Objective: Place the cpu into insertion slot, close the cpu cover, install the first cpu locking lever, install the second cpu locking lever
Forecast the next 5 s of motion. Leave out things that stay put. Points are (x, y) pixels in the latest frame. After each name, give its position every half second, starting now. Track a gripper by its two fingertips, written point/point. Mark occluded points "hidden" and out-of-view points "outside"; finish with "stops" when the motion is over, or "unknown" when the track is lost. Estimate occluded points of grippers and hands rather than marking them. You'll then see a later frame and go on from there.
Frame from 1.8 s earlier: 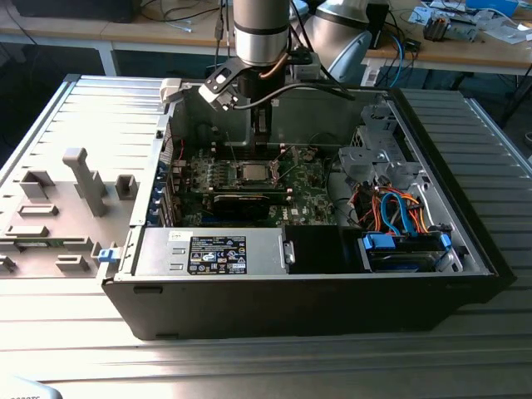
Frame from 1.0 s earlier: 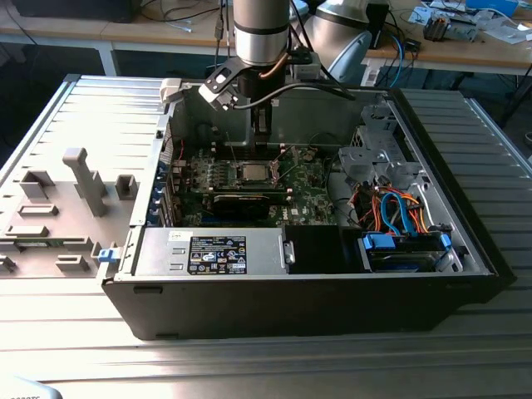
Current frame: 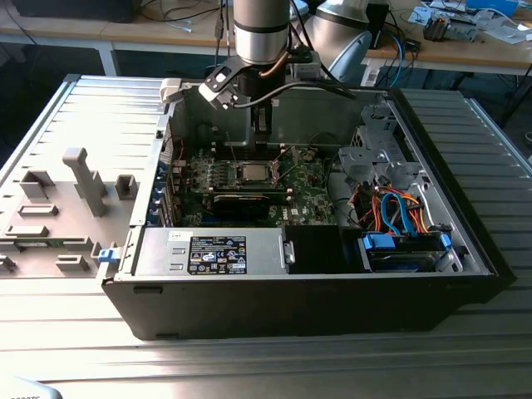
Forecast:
gripper: (260, 151)/(260, 151) (261, 149)/(261, 149) (261, 148)/(261, 148) (261, 145)/(261, 145) (261, 144)/(261, 144) (261, 143)/(261, 143) (261, 141)/(261, 141) (261, 140)/(261, 139) (261, 138)/(261, 138) stops

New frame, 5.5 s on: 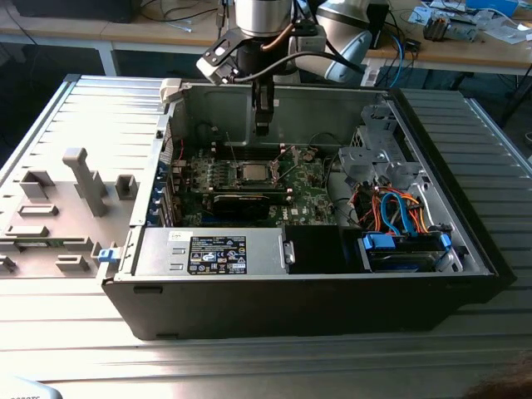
gripper: (262, 135)/(262, 134) (262, 131)/(262, 131) (262, 131)/(262, 130) (263, 130)/(263, 130) (264, 130)/(264, 130) (268, 130)/(268, 130) (270, 131)/(270, 131) stops

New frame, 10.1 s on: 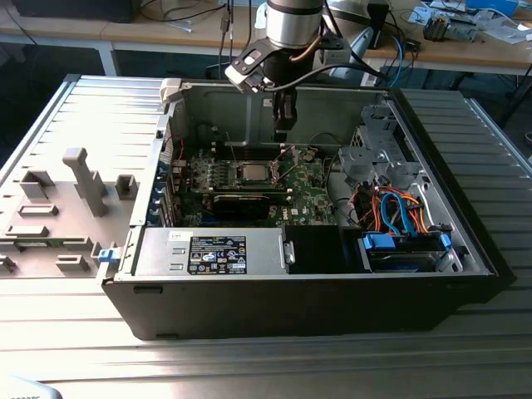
gripper: (279, 141)/(279, 141) (279, 142)/(279, 142) (282, 143)/(282, 142) (285, 143)/(285, 143) (287, 144)/(287, 143) (289, 144)/(289, 144) (290, 145)/(290, 144) stops

